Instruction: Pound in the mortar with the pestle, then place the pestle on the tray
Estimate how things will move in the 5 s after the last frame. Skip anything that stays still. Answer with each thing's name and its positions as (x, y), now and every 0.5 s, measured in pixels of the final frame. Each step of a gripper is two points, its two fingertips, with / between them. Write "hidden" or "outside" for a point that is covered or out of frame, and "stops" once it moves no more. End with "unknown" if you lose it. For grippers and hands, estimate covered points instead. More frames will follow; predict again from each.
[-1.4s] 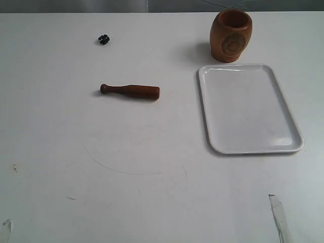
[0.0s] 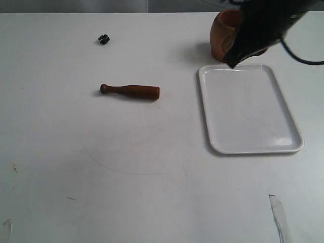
brown wooden pestle: (131, 92) (131, 92) (131, 92) (131, 92) (131, 89) (127, 69) (120, 44) hidden hidden hidden hidden
robot's right gripper: (234, 57)/(234, 57) (156, 45)/(156, 45) (112, 92)/(113, 75) (112, 93)/(114, 68) (117, 98)/(119, 80) (103, 68)/(106, 58) (102, 34)/(107, 22) outside outside outside outside

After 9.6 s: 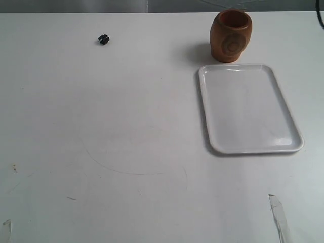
brown wooden pestle: hidden (283, 35) (264, 87) (253, 112) (255, 112) stops
robot's right gripper: outside (272, 26)/(285, 23) (245, 90)/(256, 88) (237, 71)/(263, 67) outside outside outside outside outside outside outside

